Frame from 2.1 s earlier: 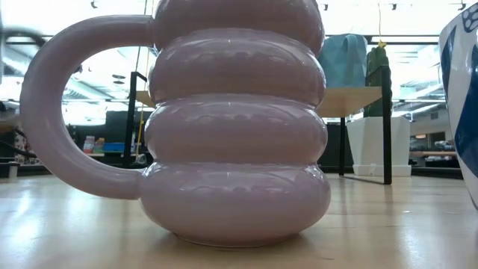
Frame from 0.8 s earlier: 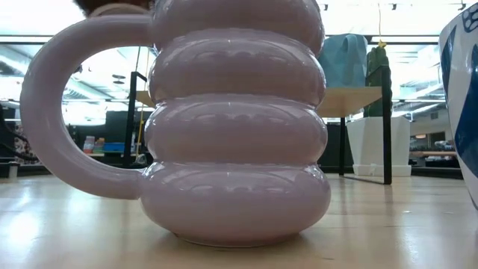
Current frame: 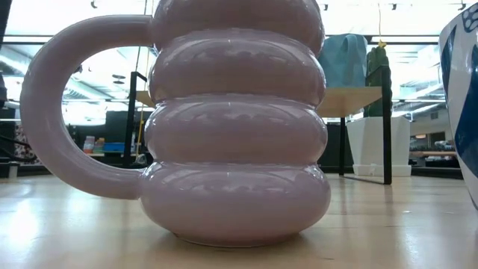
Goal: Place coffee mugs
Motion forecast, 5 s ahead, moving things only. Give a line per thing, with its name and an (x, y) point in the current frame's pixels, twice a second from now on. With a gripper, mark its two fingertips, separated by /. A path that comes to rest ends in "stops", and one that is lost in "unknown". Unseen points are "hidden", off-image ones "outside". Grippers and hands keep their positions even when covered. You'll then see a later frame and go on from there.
left gripper: outside outside outside outside outside outside outside outside (240, 46)/(251, 46) (232, 52)/(243, 52) (227, 59)/(238, 59)

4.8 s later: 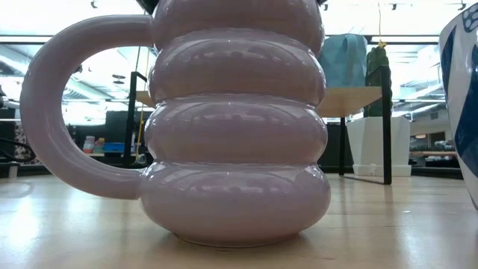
left gripper: (228, 56)/(239, 56) (226, 63)/(237, 63) (226, 64)/(237, 64) (226, 64)/(237, 64) (224, 64)/(238, 64) (221, 62)/(240, 62) (219, 61)/(242, 61) (216, 58)/(241, 58) (204, 46)/(232, 46) (186, 26)/(194, 32) (163, 0)/(138, 16)

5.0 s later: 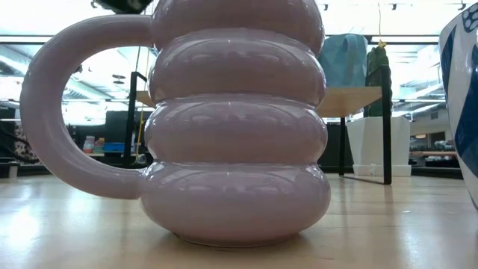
pink bubble mug: (213, 117) (213, 117) (213, 117) (219, 117) (226, 117) (222, 118) (219, 118) (216, 112) (215, 81) (213, 50) (210, 40)
left gripper: (163, 0)/(138, 16) (102, 0)/(81, 43) (119, 0)/(103, 43) (135, 17)/(138, 58) (150, 34)/(173, 73) (147, 60)/(167, 78) (143, 85)/(160, 83) (144, 99)/(157, 82) (160, 66)/(170, 55) (177, 33)/(183, 28) (188, 22)/(192, 20)

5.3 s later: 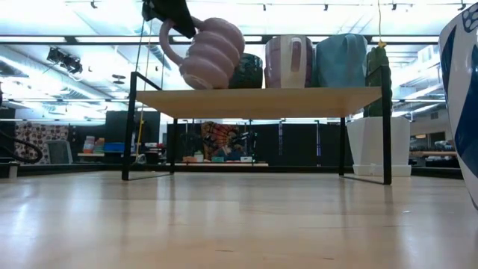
pink bubble mug: (207, 54) (207, 59) (214, 61) (224, 56) (226, 58) (228, 59) (230, 61) (230, 61) (233, 60) (236, 60) (238, 61)
left gripper: (190, 36)/(195, 33) (187, 45)/(192, 41) (192, 59)/(197, 55) (201, 52)/(207, 49) (207, 52)/(208, 52) (213, 51)/(208, 54) (218, 52)/(210, 58) (215, 47)/(207, 55) (217, 36)/(210, 43) (219, 34)/(220, 31) (221, 33)/(227, 25)
right gripper: outside outside outside outside outside outside outside outside (258, 14)/(261, 18) (255, 25)/(257, 31) (253, 31)/(255, 39)

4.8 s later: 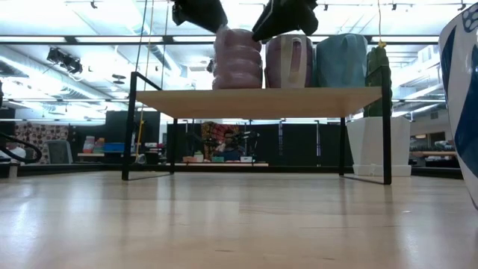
blue and white floral mug: (471, 108) (471, 108) (471, 108) (471, 108) (471, 108) (471, 108) (471, 108) (471, 108) (465, 112) (427, 113) (293, 99)
left gripper: (220, 33)/(226, 24) (223, 34)/(227, 25) (214, 37)/(220, 31) (207, 41)/(213, 35) (200, 45)/(205, 39) (193, 48)/(197, 42) (181, 45)/(185, 40) (178, 45)/(183, 40) (140, 23)/(133, 40) (97, 0)/(79, 36) (83, 0)/(62, 27)
right gripper: (252, 31)/(254, 40) (254, 30)/(255, 39) (255, 33)/(256, 41) outside outside outside (384, 3)/(426, 0) (416, 48)/(468, 33) (422, 74)/(461, 60) (394, 84)/(415, 75) (289, 63)/(298, 61)

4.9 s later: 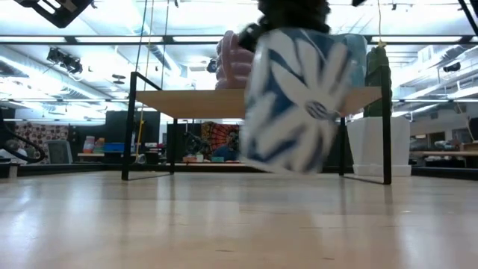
blue and white floral mug: (296, 101) (282, 90) (315, 118) (323, 133) (320, 134) (320, 134) (320, 134) (320, 134) (319, 134) (296, 128) (287, 112)
left gripper: (82, 0)/(62, 27) (86, 0)/(63, 27) (95, 4)/(70, 32) (105, 7)/(82, 32) (148, 22)/(140, 16) (219, 31)/(221, 17) (276, 37)/(262, 33) (282, 65)/(278, 61) (276, 98)/(290, 92) (267, 118)/(280, 108) (259, 105)/(273, 95)
right gripper: (290, 66)/(299, 64) (284, 52)/(293, 51) (308, 83)/(317, 81) (303, 94)/(319, 91) (313, 49)/(337, 39) outside outside outside outside outside outside

